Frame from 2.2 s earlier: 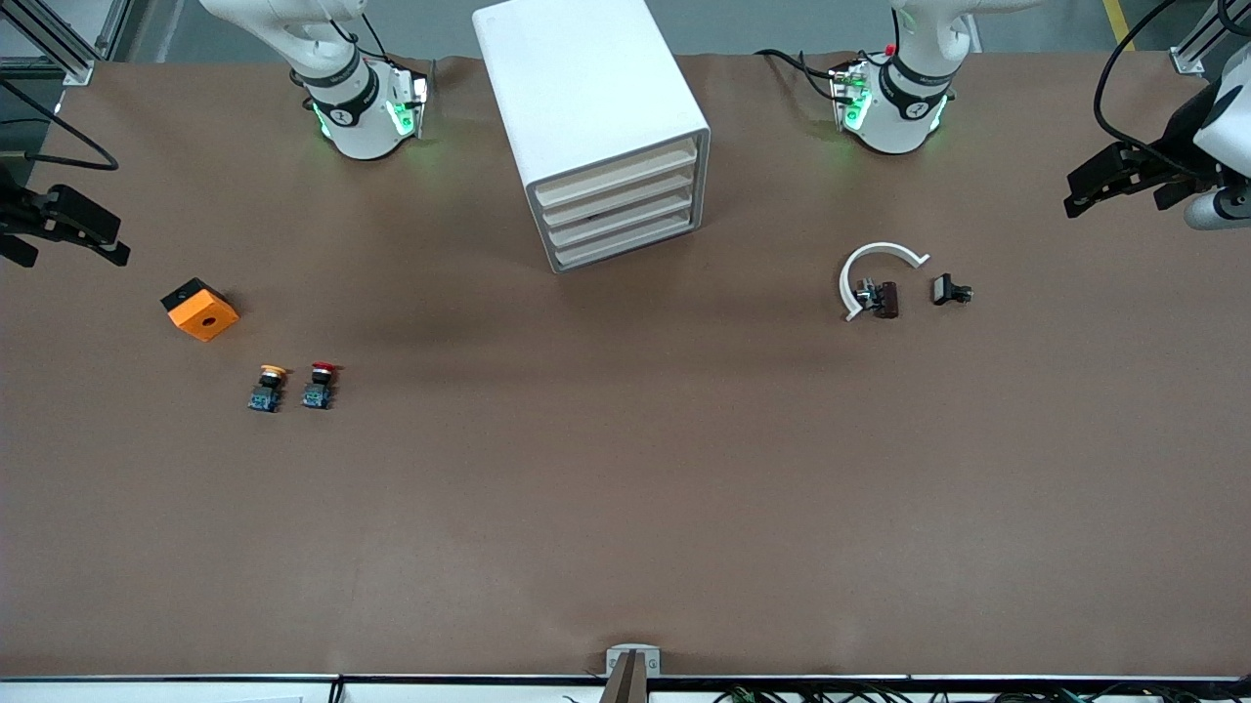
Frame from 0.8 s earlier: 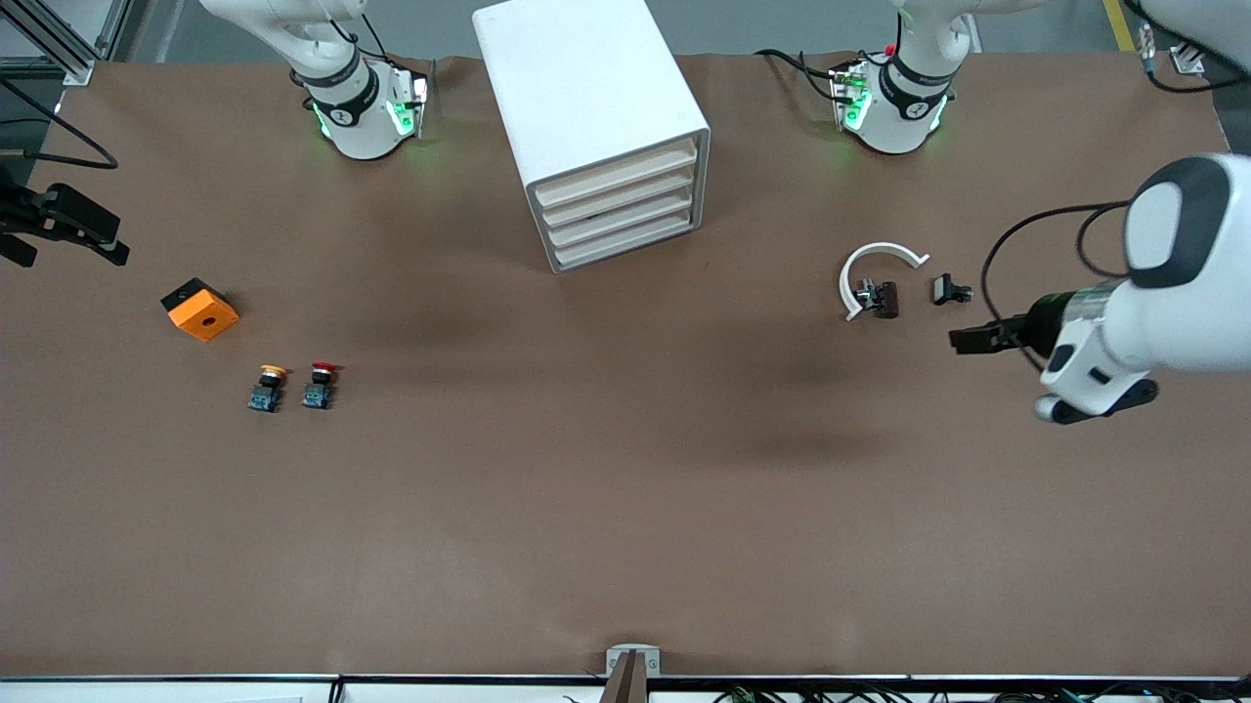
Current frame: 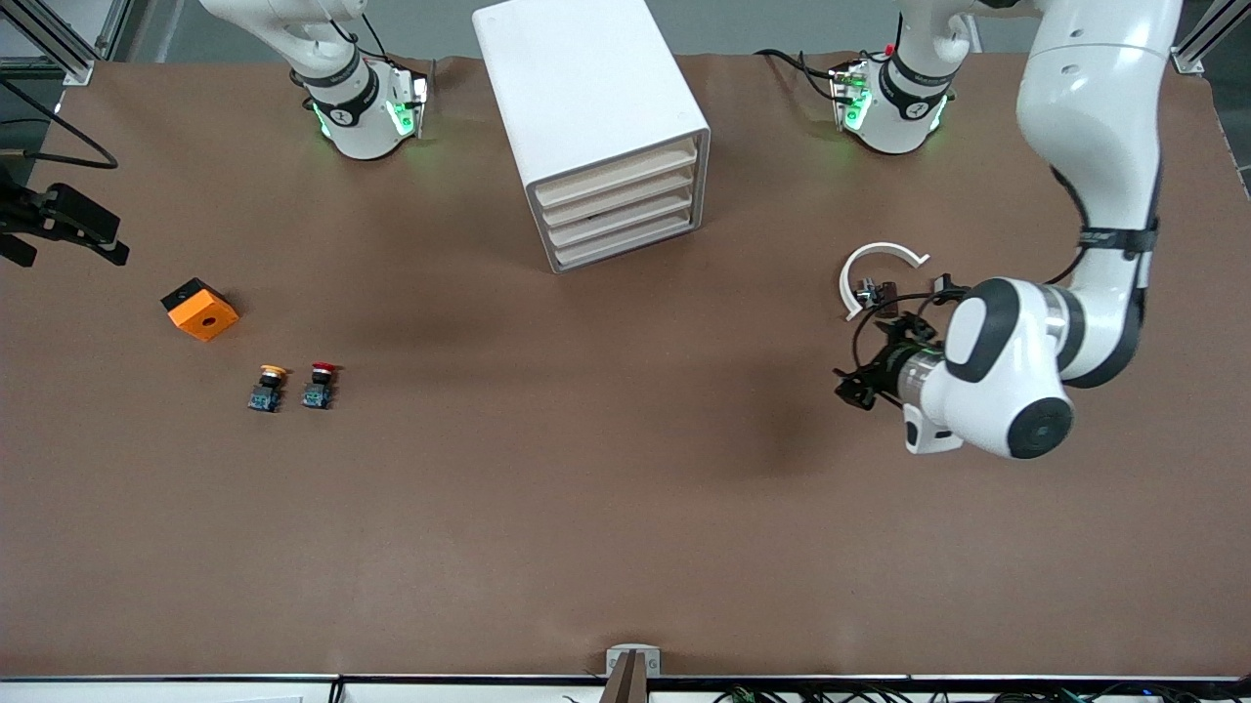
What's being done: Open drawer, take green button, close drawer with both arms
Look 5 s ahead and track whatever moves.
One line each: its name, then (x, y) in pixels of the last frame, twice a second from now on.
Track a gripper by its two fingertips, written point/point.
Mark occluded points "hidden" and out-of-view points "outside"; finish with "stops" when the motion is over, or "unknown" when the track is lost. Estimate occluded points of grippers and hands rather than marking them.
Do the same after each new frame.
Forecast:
white drawer: (620, 223) (620, 223) (620, 223) (620, 223) (620, 223) (620, 223) (620, 223) (625, 230) (632, 239) (634, 244) (637, 249)
robot's left gripper: (841, 371)/(880, 328) (777, 364)/(794, 314) (719, 327)/(726, 280) (685, 285)/(687, 244) (657, 252)/(656, 220) (637, 227)/(637, 203) (632, 211)/(632, 206) (640, 223)/(640, 219) (662, 268)/(662, 264) (681, 320)/(679, 291) (765, 400)/(761, 349)
robot's right gripper: (35, 259)/(122, 258) (35, 259)/(122, 257) (35, 259)/(122, 257) (36, 259)/(123, 257) (36, 259)/(123, 258) (36, 259)/(123, 258) (35, 259)/(122, 258) (51, 262)/(138, 259) (117, 274)/(200, 269) (295, 230)/(368, 248) (451, 211)/(512, 242)

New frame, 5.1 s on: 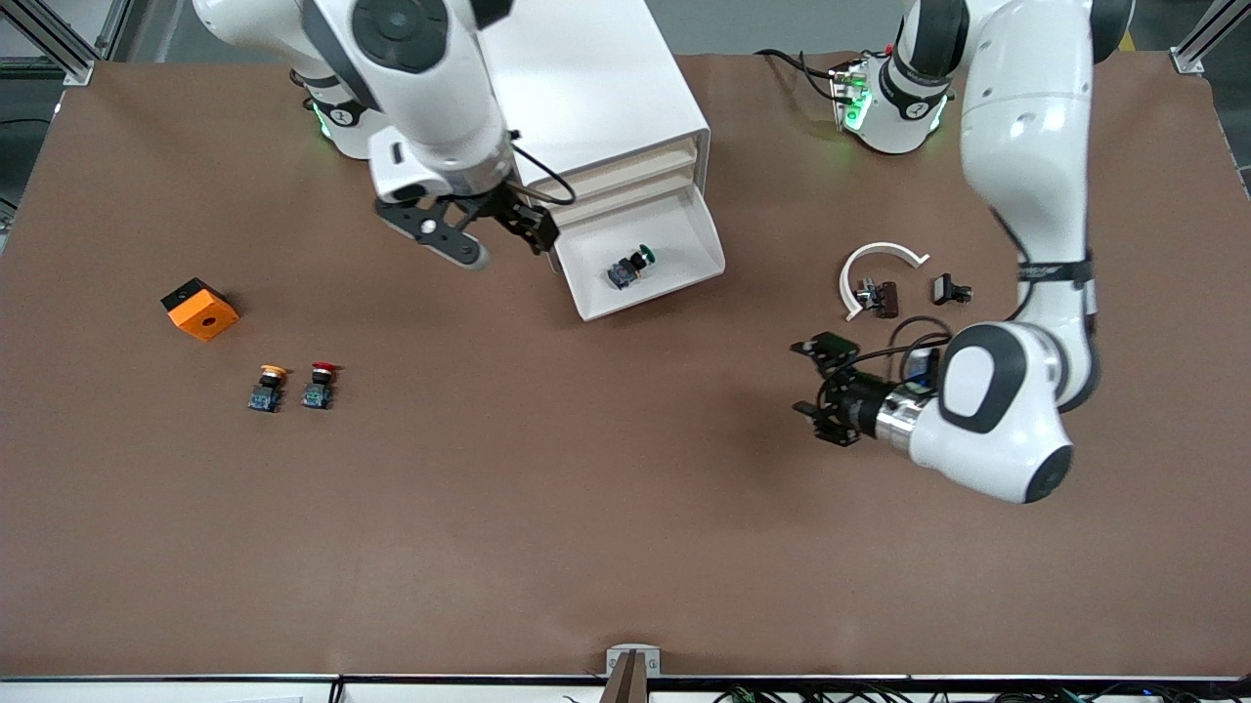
green push button: (629, 266) (629, 266) (629, 266) (629, 266) (629, 266) (629, 266) (629, 266) (546, 273) (438, 292) (400, 336) (361, 381)
robot's left gripper: (795, 402)/(792, 348) (894, 380)/(907, 314) (927, 366)/(986, 326) (945, 369)/(1005, 345) (890, 345)/(946, 328) (839, 341)/(892, 324) (819, 343)/(871, 326) (753, 346)/(802, 328) (686, 360)/(732, 339) (655, 346)/(699, 323) (616, 290)/(661, 272)
robot's right gripper: (478, 214)/(537, 246) (561, 237)/(607, 275) (591, 253)/(633, 288) (599, 256)/(639, 288) (598, 260)/(638, 292) (610, 271)/(627, 285) (611, 270)/(628, 284) (545, 256)/(566, 273) (399, 308)/(426, 316) (333, 375)/(359, 376) (335, 406)/(360, 407)

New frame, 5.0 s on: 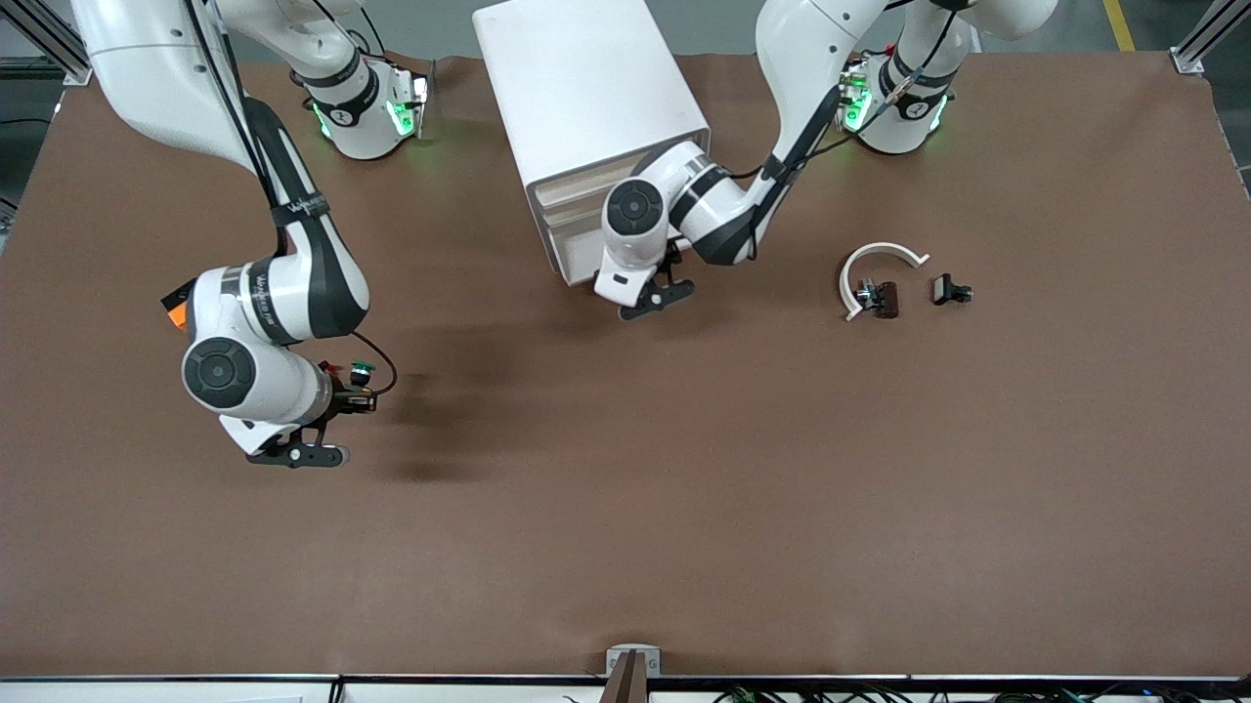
robot's left gripper: (613, 286)/(658, 268) (602, 252)/(645, 234) (596, 252)/(640, 233) (594, 257)/(638, 239) (640, 318)/(684, 292) (717, 383)/(764, 352) (861, 388)/(918, 354) (975, 356)/(1040, 327) (1036, 325)/(1113, 311) (1064, 284)/(1146, 273) (1071, 266)/(1154, 255)
robot's right gripper: (337, 406)/(362, 407) (340, 401)/(363, 401) (346, 405)/(368, 405) (341, 407)/(372, 406) (306, 393)/(362, 392) (240, 331)/(306, 331) (169, 253)/(244, 253) (67, 241)/(145, 237) (38, 229)/(123, 225) (17, 217)/(105, 215) (16, 217)/(105, 214)

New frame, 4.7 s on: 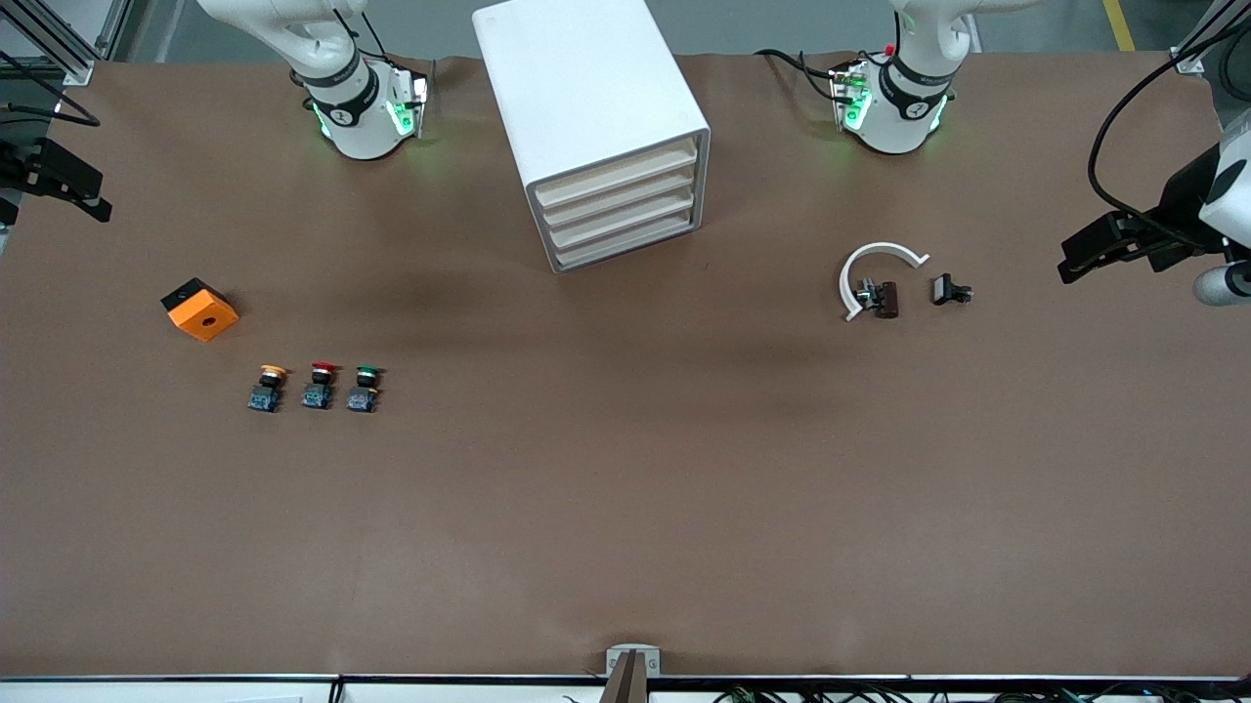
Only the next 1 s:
robot's left gripper: (1065, 276)/(1148, 265) (1072, 257)/(1155, 246) (1082, 233)/(1166, 224)

